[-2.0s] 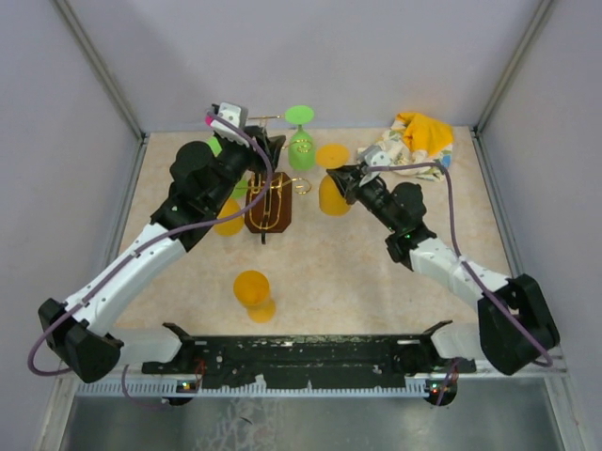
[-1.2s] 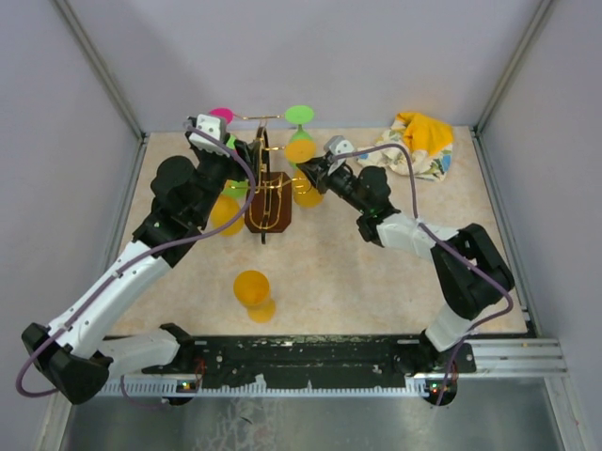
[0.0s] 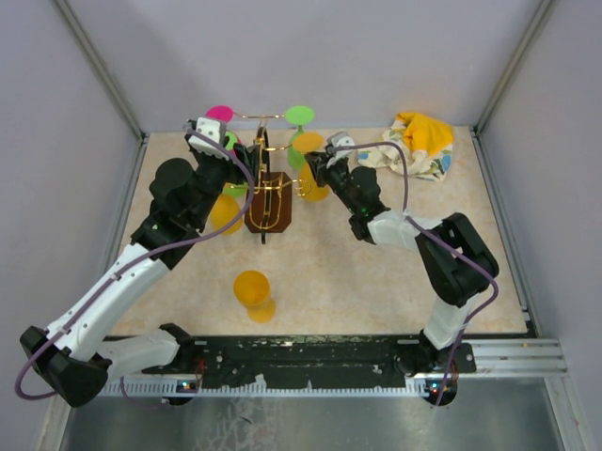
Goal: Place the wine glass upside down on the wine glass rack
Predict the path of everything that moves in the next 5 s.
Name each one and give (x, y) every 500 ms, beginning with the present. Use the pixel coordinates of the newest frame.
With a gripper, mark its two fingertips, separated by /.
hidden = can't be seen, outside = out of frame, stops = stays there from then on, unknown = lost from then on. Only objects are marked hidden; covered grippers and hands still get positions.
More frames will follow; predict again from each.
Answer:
orange wine glass: (254, 294) (254, 294) (254, 294) (254, 294) (254, 294) (254, 294) (260, 289) (296, 257) (333, 224) (345, 182) (326, 154)
robot's left gripper: (229, 137)/(257, 145) (228, 143)/(255, 150) (229, 149)/(256, 156) (256, 161)/(278, 171) (282, 225)/(302, 238) (262, 268)/(283, 275) (259, 282)/(272, 286) (271, 284)/(271, 284) (328, 260)/(328, 260) (335, 182)/(335, 182) (304, 175)/(304, 175)
robot's right gripper: (307, 154)/(310, 152) (305, 162)/(307, 160) (302, 175)/(321, 163) (337, 184)/(362, 176) (364, 208)/(392, 204) (369, 215)/(399, 211) (369, 215)/(399, 212) (370, 215)/(401, 212) (377, 214)/(409, 215) (376, 216)/(407, 216) (367, 204)/(387, 189)

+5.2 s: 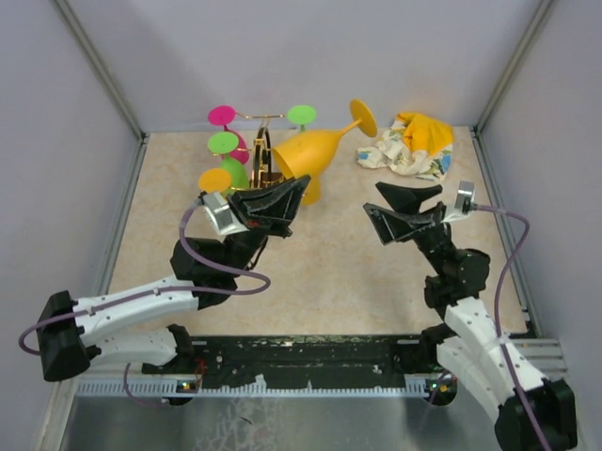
orange wine glass: (319, 145) (337, 161) (342, 170) (340, 168) (340, 168) (347, 168) (350, 164) (364, 186) (331, 223) (313, 229) (308, 225)
robot's left gripper: (308, 175)/(308, 175) (321, 188)/(321, 188) (327, 199)/(327, 199) (330, 201)/(330, 201) (332, 202)/(332, 202) (337, 203)/(339, 208) (329, 201)/(346, 231) (311, 132)/(338, 156) (254, 120)/(286, 139) (250, 130)/(281, 149) (246, 132)/(277, 150)
robot's right gripper: (367, 200)/(379, 181) (375, 186)/(377, 162) (367, 167)/(368, 145) (365, 154)/(366, 141) (362, 151)/(364, 139) (366, 140)/(366, 139) (365, 138)/(366, 137) (366, 169)/(368, 167) (326, 204)/(327, 203) (306, 215)/(307, 213) (303, 211)/(304, 209)

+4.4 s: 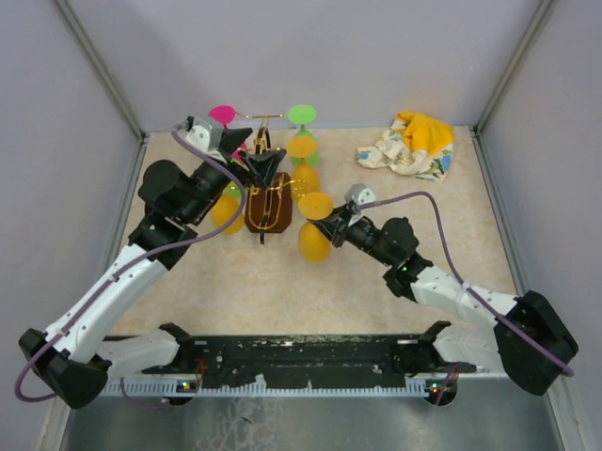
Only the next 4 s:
orange wine glass: (305, 177) (305, 177) (304, 175) (306, 169) stops
orange wine glass: (314, 230) (309, 226) (300, 219) (296, 209) (302, 198) (307, 194) (311, 201) stops
robot's left gripper: (251, 130)/(283, 148) (246, 132)/(278, 150) (244, 131)/(276, 149) (242, 132)/(274, 149) (242, 132)/(274, 150) (242, 132)/(273, 149) (244, 134)/(275, 151) (245, 131)/(275, 142) (237, 133)/(268, 135)
robot's right gripper: (309, 213)/(310, 212) (302, 210)/(303, 209) (291, 202)/(292, 201) (288, 193)/(289, 192) (297, 181)/(298, 180) (306, 176)/(307, 175) (310, 184)/(312, 183) (312, 197)/(333, 185) (351, 199)/(388, 194)

